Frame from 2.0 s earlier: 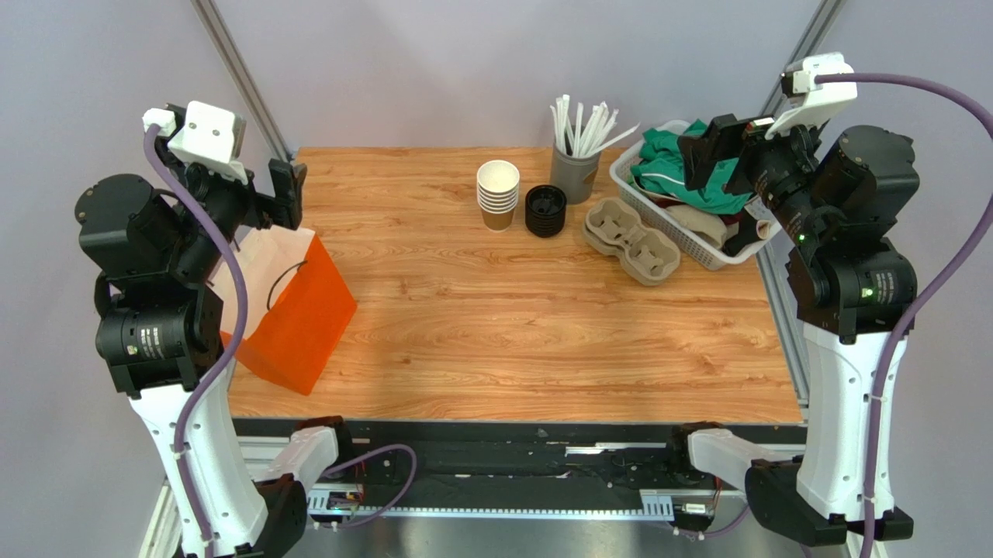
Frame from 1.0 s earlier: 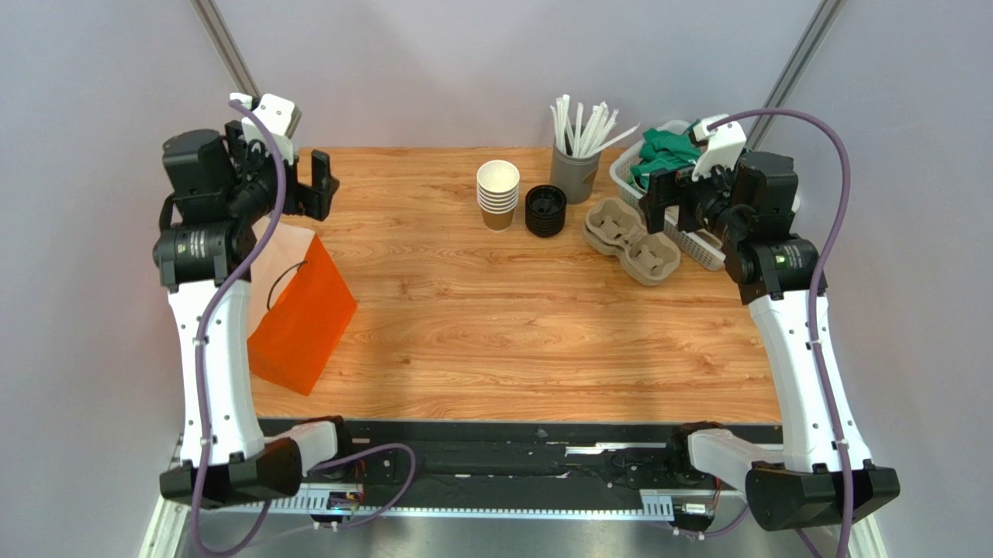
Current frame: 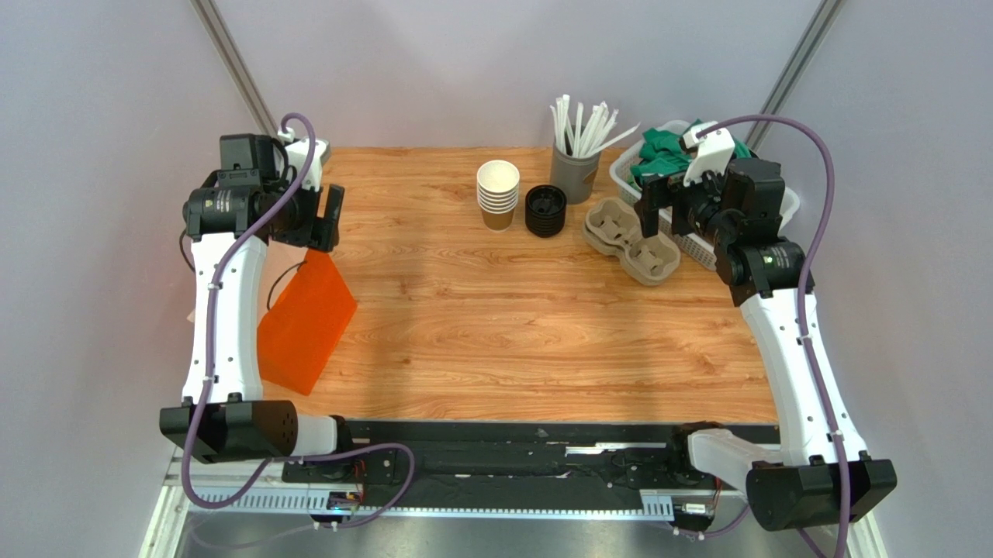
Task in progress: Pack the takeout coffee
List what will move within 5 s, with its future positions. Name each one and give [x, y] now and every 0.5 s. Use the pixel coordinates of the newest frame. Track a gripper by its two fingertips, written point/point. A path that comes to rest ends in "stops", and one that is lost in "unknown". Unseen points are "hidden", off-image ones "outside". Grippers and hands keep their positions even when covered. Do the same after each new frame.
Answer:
orange paper bag: [279, 305] [279, 305] [281, 304] [304, 292] [365, 257] [415, 244] [435, 237] stops
robot's left gripper: [298, 229]/[338, 239] [310, 246]/[331, 252] [318, 247]/[324, 249] [344, 234]/[344, 234] [404, 203]/[404, 203] [457, 199]/[457, 199] [472, 184]/[495, 205] [454, 144]/[488, 178] [359, 169]/[403, 198] [350, 176]/[394, 203] [351, 177]/[395, 205]
robot's right gripper: [637, 206]/[687, 191] [635, 207]/[684, 192] [634, 207]/[683, 192] [632, 211]/[681, 195] [632, 210]/[681, 195] [632, 212]/[681, 196] [632, 212]/[680, 197] [628, 206]/[674, 203] [629, 228]/[668, 243] [619, 234]/[654, 251] [618, 236]/[648, 251]

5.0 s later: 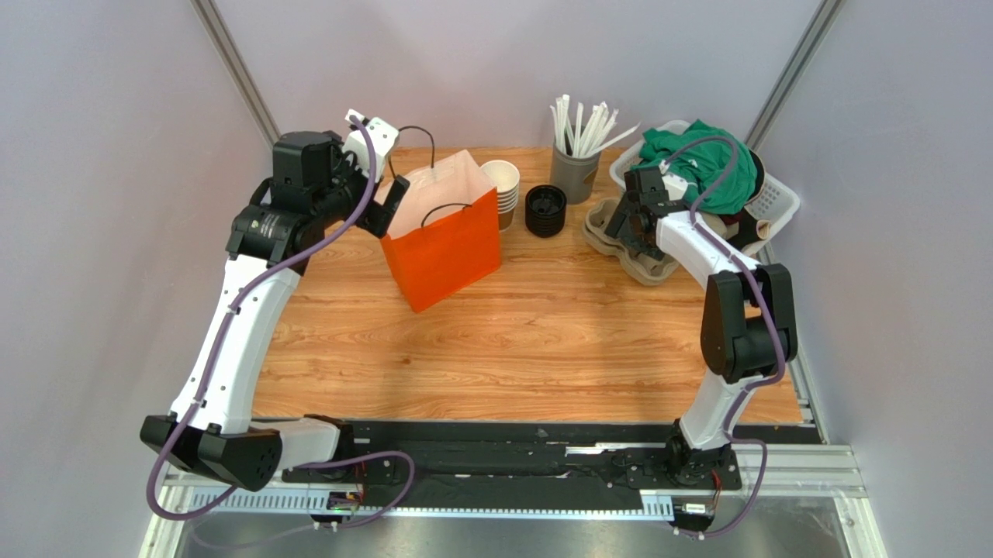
cardboard cup carrier: [631, 239] [628, 239] [628, 234] [633, 217] [630, 228] [626, 218] [619, 238] stops
robot's left gripper: [351, 177]/[395, 205] [353, 180]/[396, 208] [361, 188]/[401, 216] [363, 190]/[403, 217] [362, 192]/[403, 220] stops
robot's right gripper: [618, 236]/[648, 251] [621, 235]/[637, 243] [629, 229]/[639, 233] [634, 217]/[645, 220] [632, 224]/[641, 226] [628, 209]/[637, 211] [620, 225]/[629, 226] [613, 226]/[630, 228] [611, 230]/[632, 232] [611, 235]/[636, 238] [618, 236]/[630, 238]

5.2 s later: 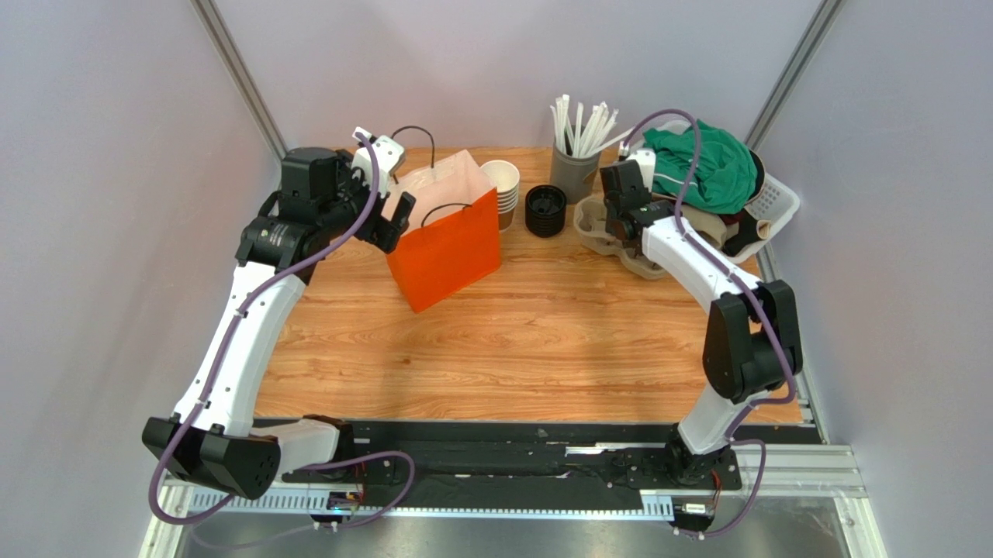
orange paper bag: [438, 231] [438, 231] [438, 231] [438, 231] [438, 231] [444, 227] [454, 227] [473, 262] [481, 274] stops
cardboard cup carrier: [621, 229] [608, 183] [584, 156] [569, 161] [557, 165] [548, 170] [540, 177] [530, 201] [516, 240] [506, 243] [499, 247]
robot's left gripper: [367, 196]/[407, 223] [349, 146]/[394, 178] [371, 134]/[407, 165] [391, 128]/[414, 153] [405, 145]/[408, 147] [414, 152]/[414, 152] [435, 162]/[435, 162] [459, 191]/[459, 191] [460, 200]/[460, 200] stops
robot's right gripper: [623, 223]/[633, 224] [617, 180]/[628, 180] [585, 142]/[597, 140] [574, 150]/[588, 145] [554, 158]/[568, 153] [547, 161]/[561, 155] [531, 164]/[540, 159] [521, 193]/[527, 187] [506, 239]/[511, 233] [498, 238]/[505, 232] [491, 244]/[501, 236]

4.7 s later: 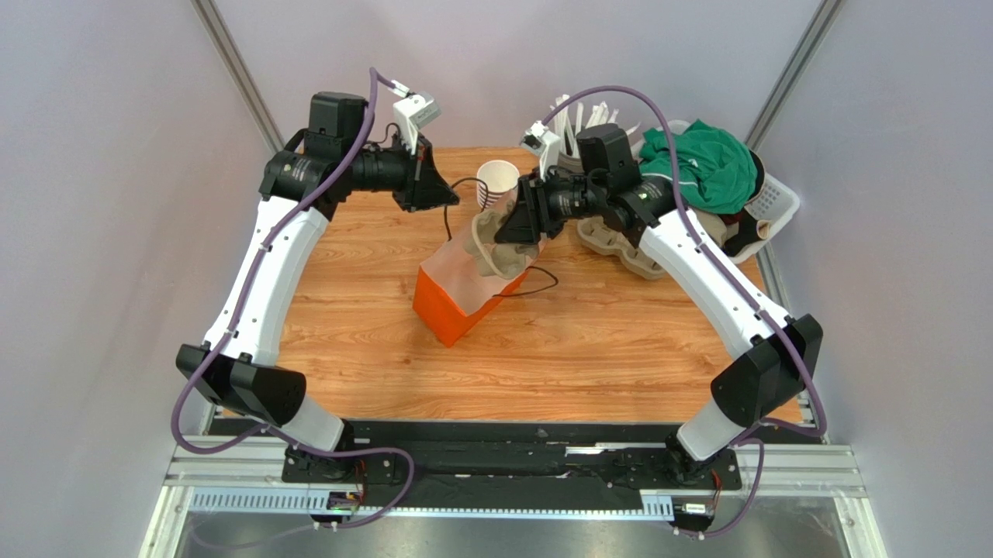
orange paper bag: [479, 273] [482, 277] [481, 273] [479, 270] [479, 266] [480, 260] [480, 259] [486, 258] [491, 256] [495, 255] [500, 254]
cardboard cup carrier: [504, 243] [497, 249] [489, 247] [484, 245] [485, 243] [486, 236] [487, 233] [492, 231] [497, 231] [498, 235] [496, 241]

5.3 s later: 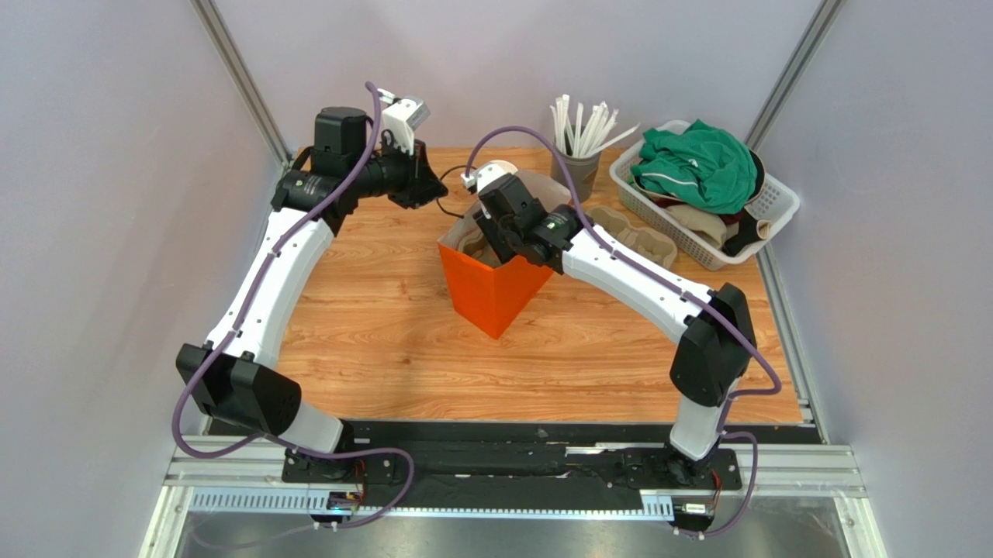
robot's left gripper: [447, 189]/[448, 190] [447, 189]/[448, 189] [446, 187]/[447, 188] [443, 187]/[444, 187] [444, 188]/[445, 188] [445, 190]/[448, 191] [447, 187]/[454, 190] [450, 189]/[456, 192] [458, 191]/[458, 191] [461, 169]/[461, 169] [463, 177]/[463, 177]
robot's right gripper: [504, 244]/[516, 236] [508, 251]/[520, 241] [505, 261]/[516, 251] [505, 263]/[516, 253] [500, 267]/[520, 248] [485, 233]/[518, 205] [523, 202]/[560, 155] [554, 238]/[577, 191] [558, 225]/[565, 209] [560, 205]/[560, 205] [569, 217]/[570, 217]

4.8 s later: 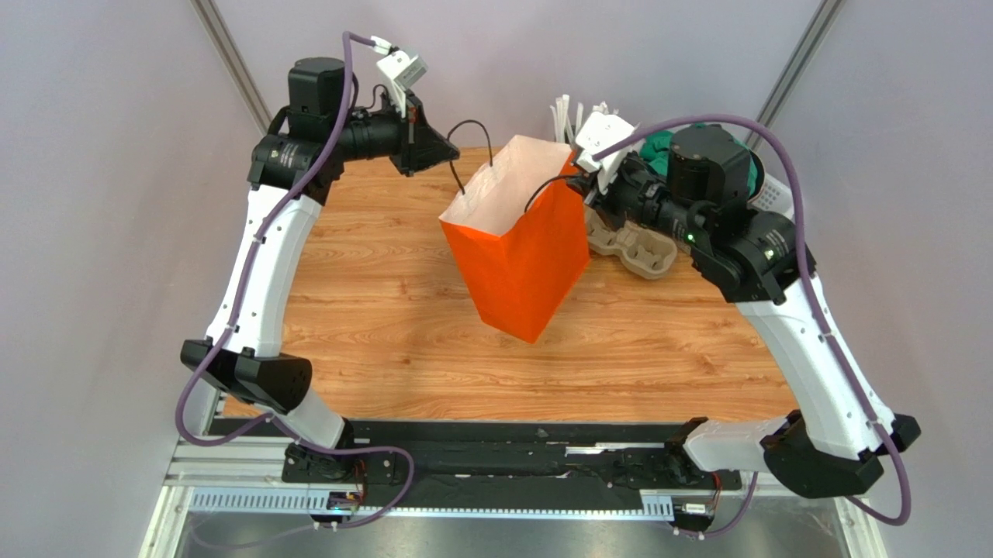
orange paper bag: [520, 237] [498, 279] [487, 259] [492, 286] [492, 294] [487, 280] [462, 254] [443, 248] [406, 232] [359, 190] [326, 191]
cardboard cup carrier: hidden [498, 290] [475, 256] [475, 277] hidden [478, 279] [465, 260] [445, 256] [409, 246] [357, 206] hidden
robot's left gripper: [460, 152]/[460, 152] [470, 212]/[470, 212] [464, 188]/[464, 188] [458, 248]/[458, 248] [467, 285]/[467, 285] [465, 252]/[465, 252] [426, 196]/[426, 196] [396, 180]/[396, 180] [354, 160]/[354, 160] [313, 128]/[313, 128] [277, 128]/[277, 128]
robot's right gripper: [570, 181]/[570, 181] [563, 268]/[563, 268] [555, 325]/[555, 324] [560, 367]/[560, 366] [557, 372]/[557, 371] [548, 308]/[549, 306] [520, 265]/[538, 228] [537, 196]/[580, 155] [560, 204]/[604, 168] [570, 201]/[616, 170] [568, 205]/[613, 174]

